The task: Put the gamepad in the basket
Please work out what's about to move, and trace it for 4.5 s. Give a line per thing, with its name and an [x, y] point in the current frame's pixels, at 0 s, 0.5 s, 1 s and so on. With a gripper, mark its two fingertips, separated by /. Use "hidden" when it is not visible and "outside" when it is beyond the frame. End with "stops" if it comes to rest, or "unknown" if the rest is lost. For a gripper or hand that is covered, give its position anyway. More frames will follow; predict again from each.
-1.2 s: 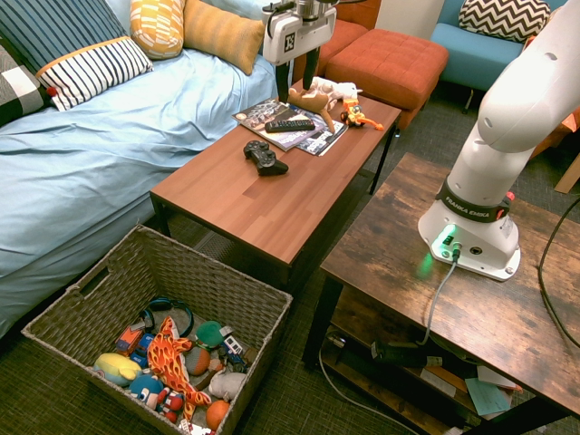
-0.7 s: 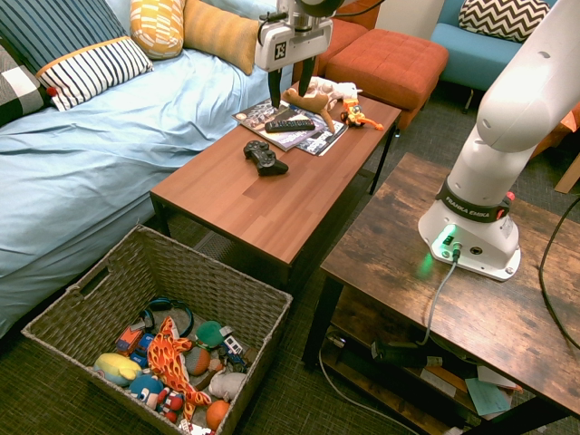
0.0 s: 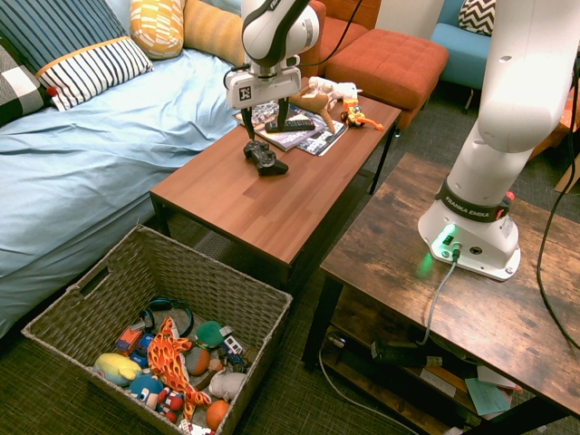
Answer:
black gamepad: [265, 159] [265, 159] [265, 159] [265, 159] [264, 158] [260, 153] [246, 145] [205, 190] [178, 236] [177, 286]
robot gripper: [252, 140]/[280, 130] [250, 149]/[278, 140] [249, 157]/[276, 149] [248, 158]/[274, 150] [246, 160]/[271, 152] [246, 159]/[267, 151] [231, 156]/[251, 145] [189, 201]/[210, 186] [162, 249]/[183, 231] [158, 299]/[179, 281]

